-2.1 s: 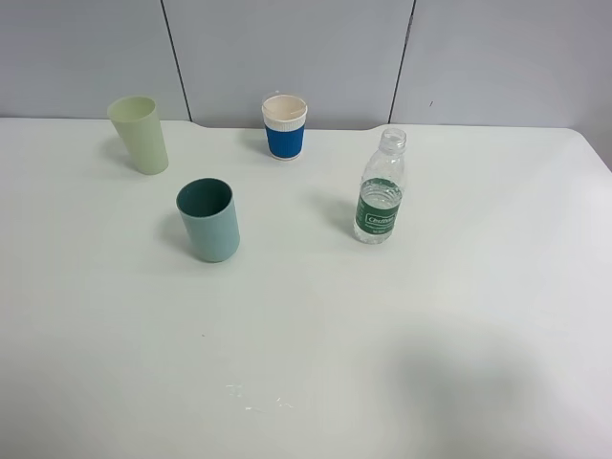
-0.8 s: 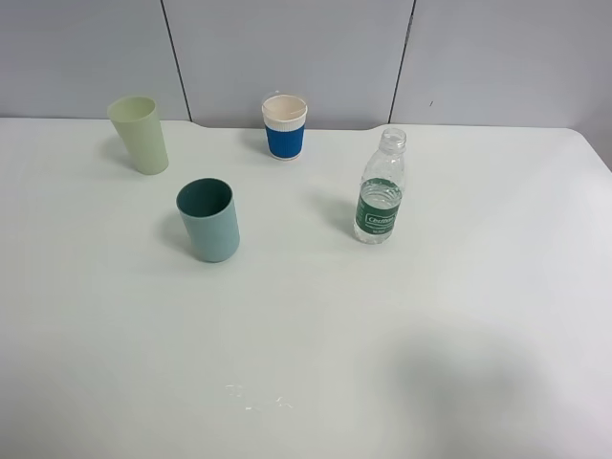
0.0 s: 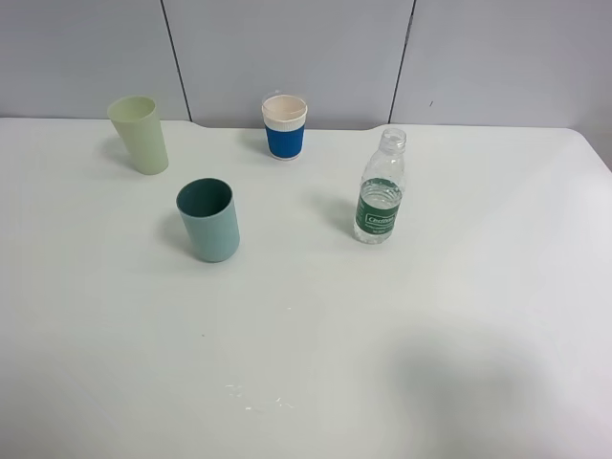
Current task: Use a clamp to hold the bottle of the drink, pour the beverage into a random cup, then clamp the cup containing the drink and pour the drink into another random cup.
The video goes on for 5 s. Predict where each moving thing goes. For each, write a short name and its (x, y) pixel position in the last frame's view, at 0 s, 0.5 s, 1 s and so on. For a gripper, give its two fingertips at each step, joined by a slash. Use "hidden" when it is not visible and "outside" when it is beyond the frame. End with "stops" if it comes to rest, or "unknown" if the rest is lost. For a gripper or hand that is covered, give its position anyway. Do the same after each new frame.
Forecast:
black robot gripper: outside outside outside outside (607, 185)/(610, 176) (534, 195)/(536, 186) (449, 208)/(450, 200) (425, 219)/(427, 213) (401, 231)/(403, 225) (381, 228)/(398, 213) (363, 220)/(399, 192)

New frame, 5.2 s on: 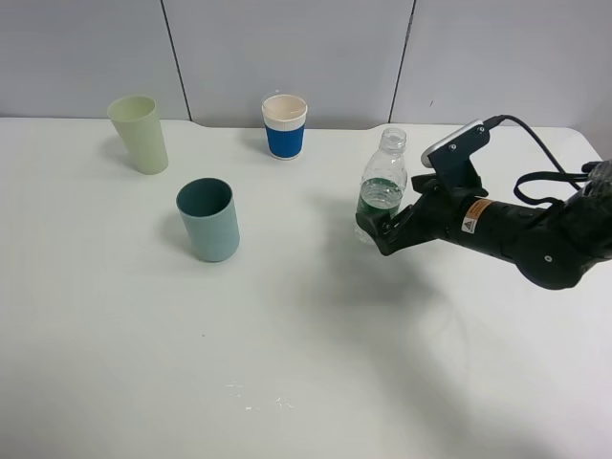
clear plastic bottle with green label: (381, 190) (381, 190) (381, 190) (381, 190) (379, 190) (384, 183) (376, 163) (341, 129) (303, 114) (274, 122) (257, 125)
black robot gripper: (356, 217)/(399, 184) (352, 208)/(394, 176) (347, 206)/(390, 173) (344, 209)/(386, 176) (347, 207)/(384, 180) (356, 203)/(390, 178) (348, 186)/(382, 162) (316, 155)/(348, 129) (284, 141)/(312, 109) (264, 147)/(285, 107) (255, 150)/(270, 105)

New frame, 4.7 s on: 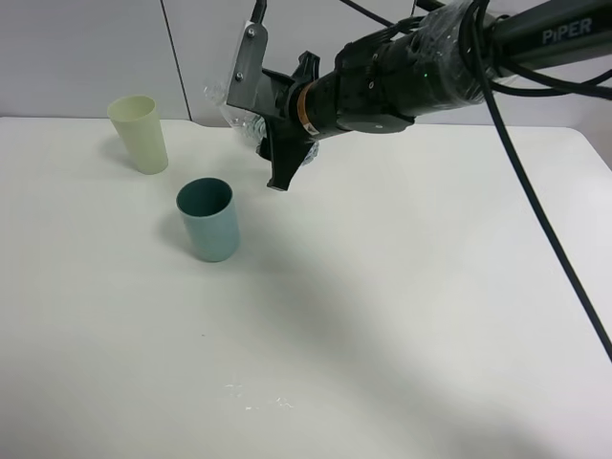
clear plastic bottle with green label: (263, 126) (254, 124) (253, 123) (257, 124) (260, 124) (260, 125) (257, 125) (255, 128) (254, 132) (254, 125) (247, 123)
black robot gripper: (257, 150)/(275, 107) (254, 149)/(267, 103) (258, 149)/(264, 100) (266, 148)/(263, 99) (271, 148)/(261, 99) (274, 147)/(259, 99) (272, 147)/(254, 99) (271, 150)/(252, 102) (271, 154)/(251, 106) (269, 148)/(251, 99) (263, 145)/(243, 97)

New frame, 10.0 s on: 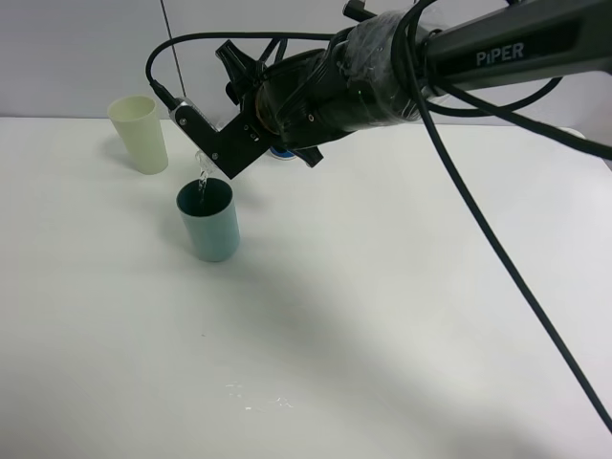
clear plastic bottle with green label: (244, 121) (244, 121) (244, 121) (245, 121) (245, 121) (246, 121) (246, 121) (254, 120) (276, 111) (303, 98) (333, 97)
black robot gripper: (267, 138)/(232, 98) (269, 135)/(230, 99) (270, 134)/(229, 99) (271, 132)/(227, 102) (272, 131)/(227, 102) (273, 130)/(227, 104) (274, 130)/(227, 104) (262, 139)/(253, 100) (262, 134)/(289, 93) (277, 114)/(319, 87) (298, 115)/(348, 94)

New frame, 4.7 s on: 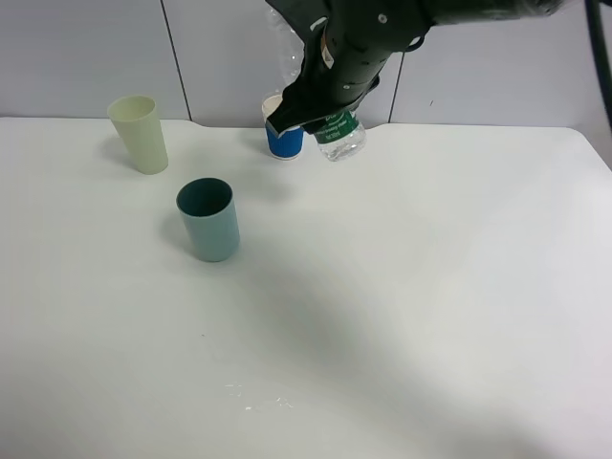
clear plastic bottle with green label: (316, 92) (346, 101) (369, 114) (374, 145) (368, 183) (368, 189) stops
black robot gripper: (283, 105)/(333, 84) (309, 123)/(360, 101) (332, 136)/(382, 120) (342, 158)/(390, 149) (340, 194)/(384, 182) (337, 202)/(386, 186) (326, 206)/(394, 184) (327, 166)/(402, 140) (364, 105)/(448, 70) (480, 69)/(569, 35) outside

